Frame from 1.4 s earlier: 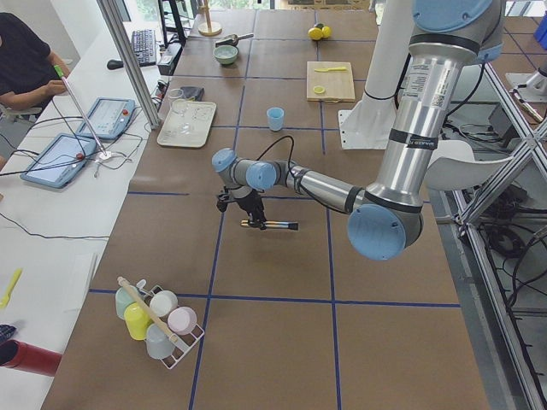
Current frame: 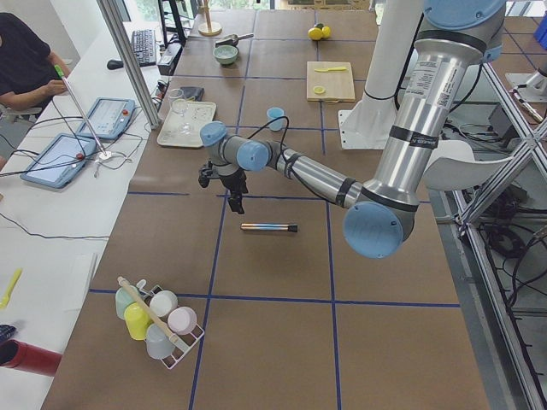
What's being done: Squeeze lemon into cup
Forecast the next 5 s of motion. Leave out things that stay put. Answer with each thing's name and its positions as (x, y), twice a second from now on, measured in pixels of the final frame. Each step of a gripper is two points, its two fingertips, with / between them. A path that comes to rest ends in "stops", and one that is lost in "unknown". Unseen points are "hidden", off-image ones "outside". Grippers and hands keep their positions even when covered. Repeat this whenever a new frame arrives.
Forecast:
robot's left gripper: (244, 215)/(248, 196) (219, 195)/(224, 175) (203, 210)/(213, 189) (206, 252)/(220, 227) (222, 281)/(235, 254) (228, 288)/(240, 260) (236, 297)/(247, 269) (240, 303)/(249, 274) stops
robot's right gripper: (258, 4)/outside (257, 3)/outside (257, 3)/outside (257, 4)/outside (258, 4)/outside (258, 4)/outside (258, 5)/outside (259, 5)/outside (262, 5)/outside (270, 2)/outside (271, 2)/outside

